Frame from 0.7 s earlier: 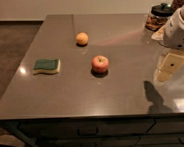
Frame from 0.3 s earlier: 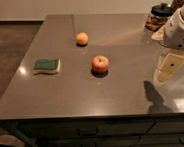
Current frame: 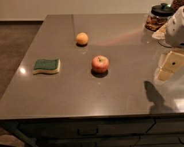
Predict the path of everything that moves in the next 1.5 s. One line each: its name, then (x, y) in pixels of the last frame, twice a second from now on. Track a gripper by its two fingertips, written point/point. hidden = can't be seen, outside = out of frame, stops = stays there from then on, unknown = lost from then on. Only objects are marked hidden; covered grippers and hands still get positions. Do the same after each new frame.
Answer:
robot gripper: (158, 82)/(153, 36) (160, 74)/(155, 25) (170, 53)/(172, 0) (169, 47)/(170, 0)

